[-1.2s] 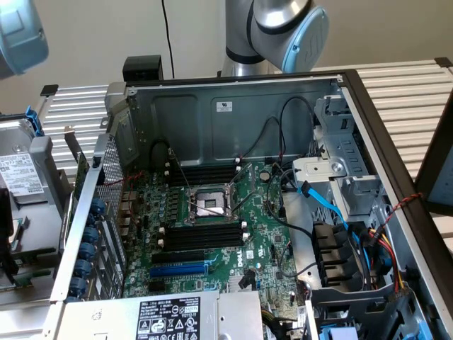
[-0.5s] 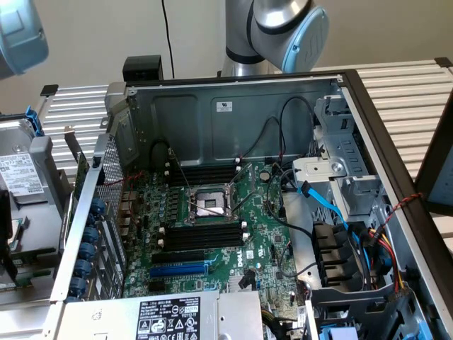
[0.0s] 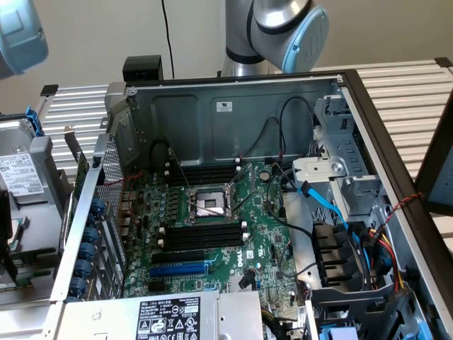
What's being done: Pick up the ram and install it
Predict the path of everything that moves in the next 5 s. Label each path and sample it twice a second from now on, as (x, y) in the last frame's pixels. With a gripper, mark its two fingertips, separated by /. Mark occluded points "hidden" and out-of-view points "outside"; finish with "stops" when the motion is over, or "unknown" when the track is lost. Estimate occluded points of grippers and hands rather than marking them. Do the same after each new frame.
green RAM stick: (17, 279) (17, 279) (17, 279) (17, 279) (17, 279) (16, 276) (15, 268) (13, 260) (12, 252) (10, 240) (8, 227)
black robot gripper: (14, 282)/(15, 278) (14, 282)/(15, 278) (14, 282)/(15, 278) (14, 282)/(15, 278) (14, 281)/(15, 277) (12, 278)/(13, 274) (7, 270)/(9, 266) (4, 264)/(5, 259) outside outside outside

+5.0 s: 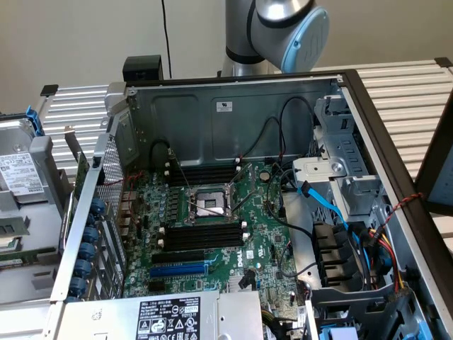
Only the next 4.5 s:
green RAM stick: (8, 227) (6, 213) (4, 198) (2, 184) hidden hidden hidden hidden hidden (4, 133)

